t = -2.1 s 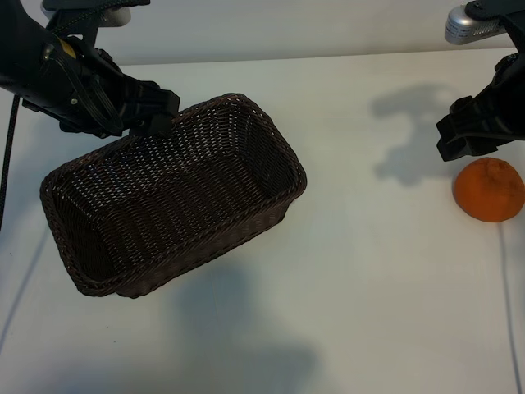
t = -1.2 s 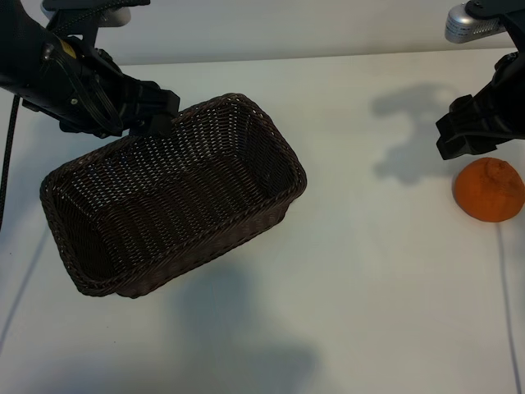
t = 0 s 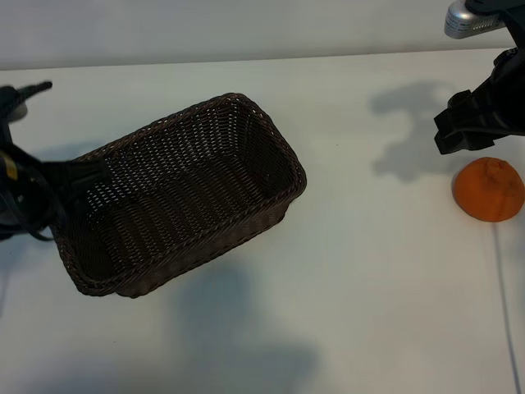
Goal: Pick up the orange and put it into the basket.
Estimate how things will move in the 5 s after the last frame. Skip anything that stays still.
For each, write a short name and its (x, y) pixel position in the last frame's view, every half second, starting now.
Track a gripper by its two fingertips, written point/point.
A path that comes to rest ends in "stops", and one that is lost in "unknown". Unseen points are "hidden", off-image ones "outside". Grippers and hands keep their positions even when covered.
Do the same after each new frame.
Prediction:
dark brown wicker basket: (173, 195) (173, 195) (173, 195) (173, 195) (178, 192) (188, 184) (201, 172) (213, 161) (237, 112) (290, 124) (309, 153)
robot's left gripper: (38, 220)/(82, 205) (38, 245)/(79, 224) (24, 239)/(64, 217) (66, 254)/(103, 234) (84, 258)/(106, 247) (93, 246)/(102, 242) (103, 235)/(112, 231) (109, 206)/(119, 202) (127, 136)/(136, 133) (194, 137)/(203, 135) (213, 164)/(222, 163)

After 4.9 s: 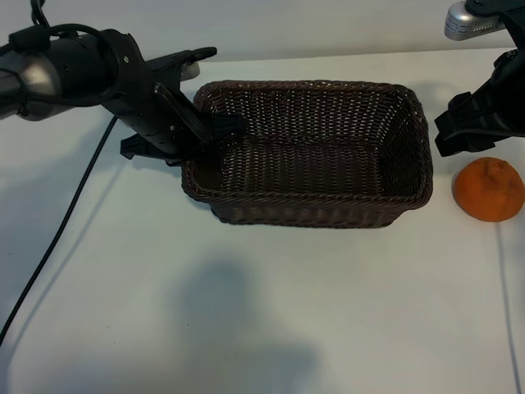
robot's left gripper: (213, 164)/(222, 162) (217, 168)/(226, 166) (209, 171)/(236, 165) (186, 146)/(229, 140) (112, 104)/(157, 99) outside outside outside outside outside outside

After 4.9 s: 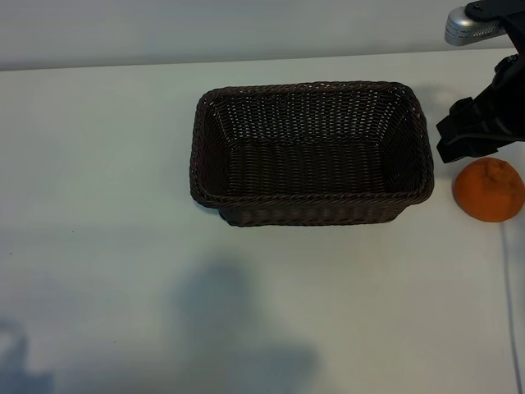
orange: (489, 190) (489, 190) (489, 190) (489, 190) (489, 190) (489, 190) (493, 181) (484, 165) (462, 151) (439, 137) (396, 132)
robot's right gripper: (447, 152)/(489, 141) (446, 148)/(487, 137) (469, 134)/(514, 123) (473, 157)/(518, 147) (481, 162)/(523, 158) (470, 186)/(508, 183) (486, 180)/(493, 180) outside outside (462, 107)/(469, 106) (393, 107)/(399, 106)

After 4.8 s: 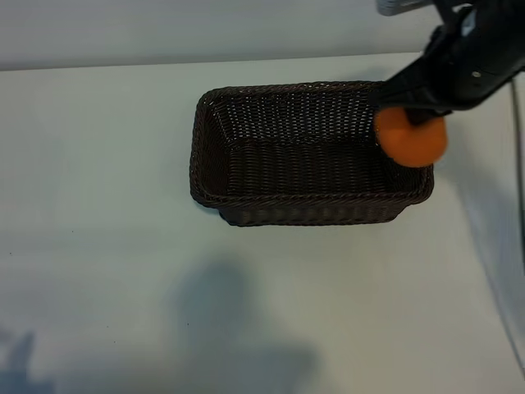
orange: (411, 135) (364, 126) (349, 160) (344, 171) stops
robot's right gripper: (412, 115)/(419, 113) (357, 97)/(363, 95) (346, 157)/(351, 156) (329, 168)/(359, 157) (327, 136)/(368, 121) (403, 72)/(446, 60) outside outside outside outside outside

